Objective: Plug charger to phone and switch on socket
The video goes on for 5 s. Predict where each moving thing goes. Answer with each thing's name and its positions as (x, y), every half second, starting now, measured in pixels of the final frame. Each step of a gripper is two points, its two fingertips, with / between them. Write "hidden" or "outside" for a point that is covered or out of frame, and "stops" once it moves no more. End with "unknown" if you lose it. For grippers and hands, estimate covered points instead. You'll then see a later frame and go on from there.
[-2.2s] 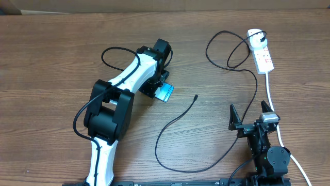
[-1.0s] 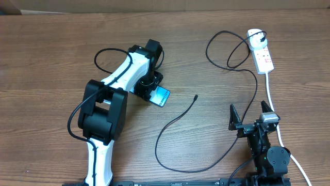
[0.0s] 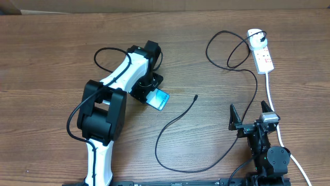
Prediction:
robot's left gripper: (143, 103)/(154, 88) (137, 101)/(152, 86) (126, 94)/(145, 76) (126, 97)/(147, 81) (116, 101)/(140, 83) (117, 110)/(143, 94) (119, 108)/(145, 92) (120, 108)/(145, 90) (121, 106)/(146, 89) (126, 101)/(150, 83) (125, 101)/(149, 84)

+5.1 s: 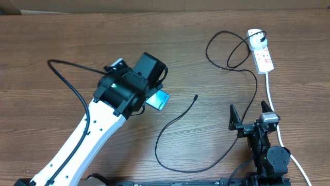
robot's left gripper: (125, 101)/(148, 82) (128, 87)/(145, 65) (134, 94)/(152, 76) (126, 104)/(143, 87) (130, 102)/(150, 85) (123, 111)/(142, 93) (132, 95)/(151, 77) (130, 99)/(146, 80) (132, 97)/(148, 79) (135, 94)/(151, 77) (138, 99)/(153, 82)

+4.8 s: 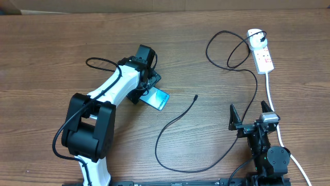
robot's left gripper: (137, 98)/(153, 81) (138, 101)/(154, 85) (138, 104)/(153, 87) (138, 102)/(153, 85) (140, 105)/(154, 87) (140, 105)/(153, 88) (141, 105)/(154, 87) (142, 107)/(154, 89) (145, 107)/(154, 91) stops

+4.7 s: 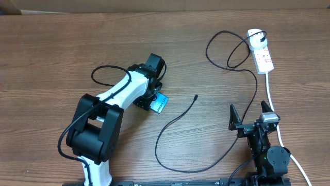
blue-screen Galaxy smartphone: (147, 95) (147, 95) (147, 95) (149, 89) stops
robot's left gripper: (146, 106)/(153, 91) (146, 105)/(153, 92) (146, 105)/(153, 92) (144, 103)/(151, 90) (143, 97)/(155, 79) (143, 99)/(155, 81) (141, 94)/(153, 77) (142, 95)/(151, 83) (159, 69)/(160, 69) (158, 79)/(158, 79) (156, 84)/(156, 84)

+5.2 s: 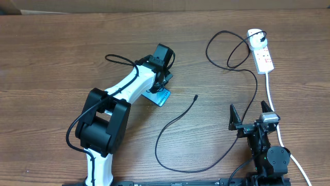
blue-screen Galaxy smartphone: (150, 88) (150, 88) (150, 88) (150, 88) (150, 88) (149, 88) (147, 90) (141, 92) (136, 95) stops
robot's left gripper: (161, 81)/(161, 81) (161, 86)/(161, 86) (160, 87)/(160, 86) (163, 84)/(164, 84) (161, 86)/(161, 86) (164, 84)/(164, 84) (162, 90)/(162, 90) (151, 100)/(151, 100) (140, 91)/(141, 90) (121, 96)/(145, 90) (115, 95)/(142, 87)

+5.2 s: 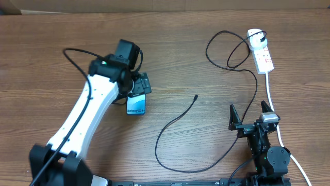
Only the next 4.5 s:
robot's left gripper: (120, 97)/(145, 90) (125, 97)/(148, 93) (124, 98)/(147, 96) (127, 96)/(147, 95) (126, 96)/(148, 94) (126, 96)/(146, 95) (127, 96)/(145, 95) (128, 96)/(144, 95) (132, 97)/(147, 95) (142, 96)/(156, 93)

